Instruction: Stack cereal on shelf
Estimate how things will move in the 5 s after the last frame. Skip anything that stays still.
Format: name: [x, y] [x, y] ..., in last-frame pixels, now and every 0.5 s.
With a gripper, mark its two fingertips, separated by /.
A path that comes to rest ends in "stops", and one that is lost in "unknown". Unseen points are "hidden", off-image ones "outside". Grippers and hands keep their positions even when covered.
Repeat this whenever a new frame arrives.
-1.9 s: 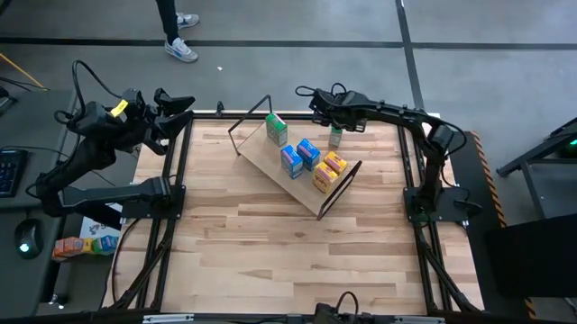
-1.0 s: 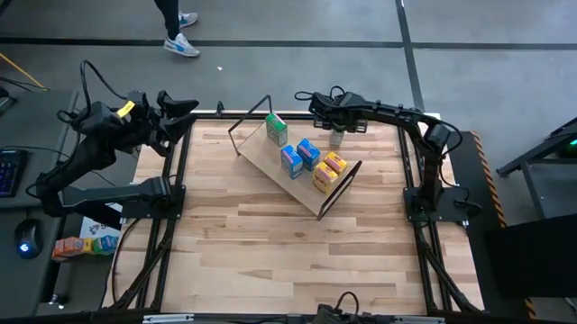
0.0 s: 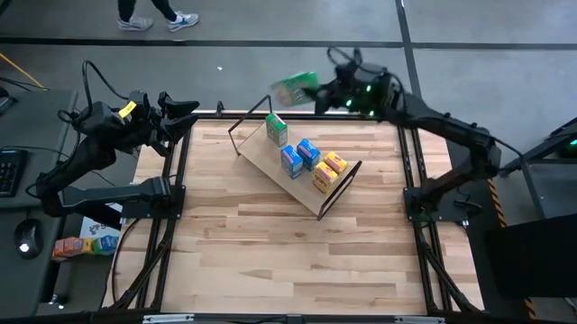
green cereal box: [295, 89] [275, 119] [259, 139] [262, 140] [266, 141] [266, 142] [266, 142] [266, 142] [266, 142] stops
robot's right gripper: [305, 88]/[309, 86] [268, 137]/[272, 133] [264, 139]/[268, 134] [263, 138]/[268, 134] [268, 136]/[273, 132] [273, 137]/[278, 132] [269, 138]/[274, 134] [266, 139]/[271, 134] [267, 139]/[271, 135] [265, 141]/[273, 133] [262, 131]/[270, 123]

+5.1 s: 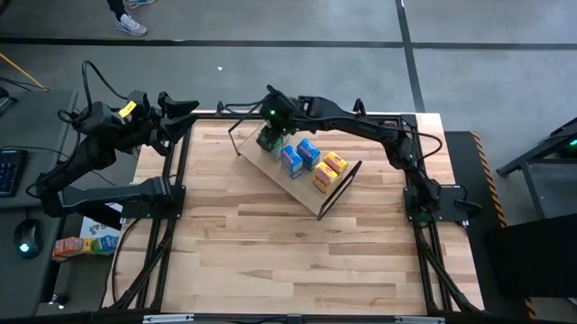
robot's left gripper: [200, 103]/[199, 114] [200, 102]/[199, 114] [200, 102]/[199, 114] [200, 102]/[199, 114] [200, 102]/[199, 114] [200, 103]/[199, 114] [200, 103]/[199, 114] [202, 107]/[200, 119] [208, 121]/[207, 132] [216, 152]/[216, 152] [221, 174]/[221, 174]
robot's right gripper: [263, 132]/[270, 123] [279, 143]/[280, 143] [281, 143]/[281, 143] [278, 144]/[278, 144] [278, 143]/[278, 143] [272, 142]/[272, 142] [273, 141]/[273, 141] [282, 140]/[282, 140] [295, 132]/[295, 132] [296, 139]/[296, 139] [297, 152]/[297, 152]

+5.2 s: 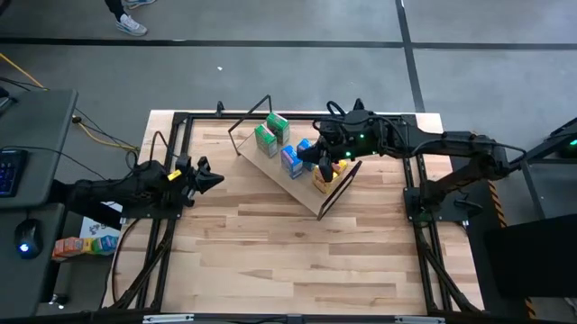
robot's right gripper: [297, 156]/[297, 156] [314, 173]/[314, 173] [339, 177]/[339, 177] [355, 183]/[355, 183] [363, 184]/[363, 184] stops

